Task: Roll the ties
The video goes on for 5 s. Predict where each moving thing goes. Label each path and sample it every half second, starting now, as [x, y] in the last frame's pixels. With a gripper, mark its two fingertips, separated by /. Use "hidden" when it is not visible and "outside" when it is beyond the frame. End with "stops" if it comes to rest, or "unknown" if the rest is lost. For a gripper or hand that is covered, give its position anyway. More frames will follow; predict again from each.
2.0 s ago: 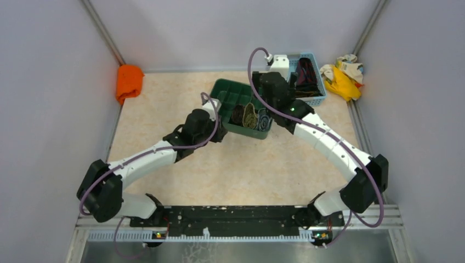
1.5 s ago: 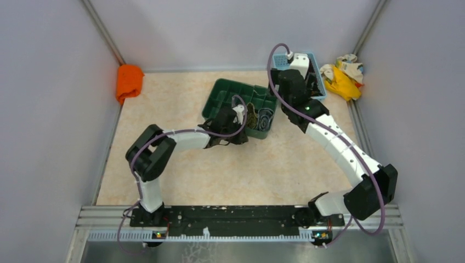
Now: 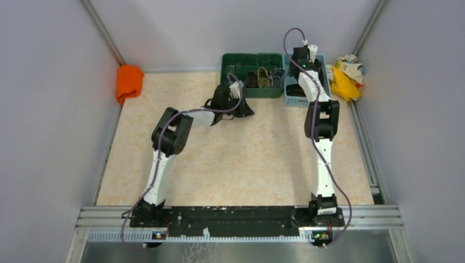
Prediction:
red and navy striped tie: [306, 70] [312, 73] [309, 71] [309, 51] [290, 70] [246, 151] [237, 156] [232, 158] [231, 158] [228, 159] [224, 156]
robot's left gripper: [252, 112]/[254, 112] [248, 104]/[249, 104] [238, 117]/[239, 117] [227, 114]/[227, 114] [224, 115]/[225, 115] [212, 125]/[213, 125] [207, 129]/[208, 129] [201, 127]/[202, 127] [201, 128]/[202, 128] [201, 129]/[202, 129] [186, 123]/[186, 123]
robot's right gripper: [296, 74]/[313, 79] [308, 80]/[316, 83] [305, 78]/[305, 78] [307, 51]/[307, 51] [289, 70]/[289, 70] [250, 155]/[250, 155] [235, 152]/[239, 153] [220, 139]/[229, 139] [234, 155]/[236, 155] [225, 169]/[225, 169] [194, 157]/[194, 157]

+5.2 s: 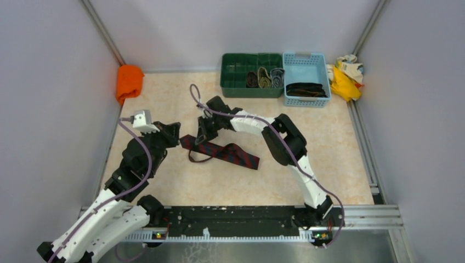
red and navy striped tie: [221, 153] [221, 153] [221, 153] [238, 152] [261, 158] [269, 163] [269, 163] [268, 163] [261, 163] [251, 158] [249, 148]
robot's left gripper: [179, 123]/[180, 123] [188, 126]/[188, 126] [186, 126]/[187, 126] [194, 126]/[194, 126] [228, 130]/[230, 130] [243, 136]/[251, 137] [242, 143]/[250, 145] [241, 144]/[241, 144] [218, 138]/[218, 138] [191, 124]/[191, 124] [182, 118]/[182, 118]
robot's right gripper: [195, 144]/[196, 144] [196, 138]/[196, 138] [190, 149]/[190, 148] [212, 140]/[212, 140] [252, 136]/[253, 136] [256, 138]/[257, 138] [257, 138]/[257, 138] [257, 138]/[257, 138] [266, 137]/[266, 137] [279, 133]/[279, 133] [288, 127]/[288, 127]

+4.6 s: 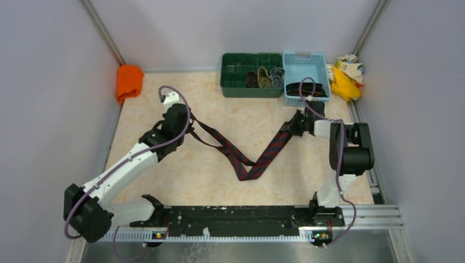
red and navy striped tie: [248, 153] [249, 146] [251, 156] [251, 158] [251, 160] [251, 162] [247, 159] [245, 147] [250, 134] [241, 134] [228, 136]
robot's left gripper: [186, 121]/[186, 121] [181, 122]/[181, 122] [191, 150]/[191, 150] [192, 162]/[192, 162] [193, 163]/[193, 163] [194, 162]/[194, 162] [194, 162]/[194, 162] [195, 156]/[195, 156] [198, 130]/[198, 130] [183, 139]/[183, 139] [168, 141]/[178, 138]
robot's right gripper: [282, 130]/[283, 130] [289, 126]/[289, 127] [292, 126]/[292, 126] [291, 125]/[291, 126] [253, 138]/[253, 138] [256, 161]/[256, 161] [250, 167]/[251, 167] [240, 146]/[241, 146] [258, 132]/[258, 132] [251, 132]/[251, 132] [228, 137]/[228, 137]

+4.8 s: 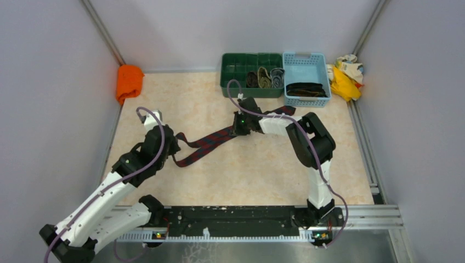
red and navy striped tie: [231, 134] [223, 140] [220, 142] [222, 142] [223, 142] [225, 142] [228, 143] [242, 143] [251, 142] stops
robot's left gripper: [172, 140]/[176, 139] [177, 138]/[177, 138] [195, 135]/[195, 135] [197, 134]/[197, 134] [203, 137]/[203, 137] [204, 137]/[204, 137] [203, 136]/[203, 136] [206, 137]/[206, 137] [209, 136]/[209, 136] [211, 138]/[211, 138] [211, 140]/[211, 140]
robot's right gripper: [231, 135]/[231, 135] [241, 136]/[241, 136] [272, 121]/[272, 121] [272, 120]/[272, 120] [293, 133]/[294, 133] [280, 106]/[280, 106] [278, 116]/[279, 117] [307, 132]/[307, 132] [304, 128]/[314, 130] [303, 141]/[310, 143] [305, 138]/[306, 138]

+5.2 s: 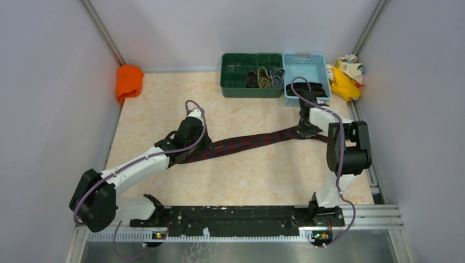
robot's left gripper: [211, 141]/[211, 141] [212, 143]/[212, 143] [212, 143]/[212, 143] [210, 142]/[210, 142] [199, 132]/[199, 132] [194, 129]/[194, 129] [192, 131]/[192, 131] stops
robot's right gripper: [305, 137]/[306, 137] [304, 126]/[304, 127] [304, 127]/[305, 127] [297, 127]/[302, 127] [248, 128]/[255, 127] [232, 135]/[239, 134] [232, 138]/[236, 137] [233, 138]/[233, 138] [235, 143]/[236, 143] [239, 152]/[240, 152] [237, 152]/[245, 149]

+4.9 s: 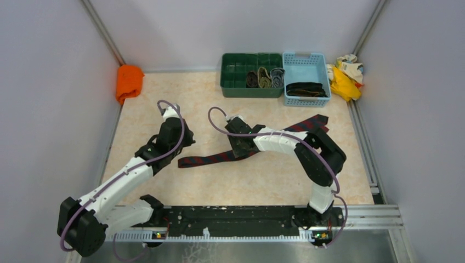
red and navy striped tie: [254, 148] [255, 146] [255, 144] [269, 139] [272, 138] stops
robot's left gripper: [192, 133]/[192, 133] [205, 142]/[205, 142] [207, 141]/[207, 141] [208, 139]/[208, 139] [221, 122]/[221, 122] [233, 136]/[233, 136] [232, 137]/[232, 137] [228, 138]/[228, 138] [178, 114]/[178, 114] [162, 125]/[162, 125] [160, 126]/[160, 126]
robot's right gripper: [237, 154]/[244, 151] [260, 136]/[260, 135] [264, 136]/[264, 136] [280, 131]/[281, 131] [263, 137]/[264, 137] [260, 159]/[260, 159] [255, 148]/[255, 148] [256, 142]/[256, 142] [232, 137]/[237, 136] [195, 150]/[205, 144] [197, 156]/[205, 151]

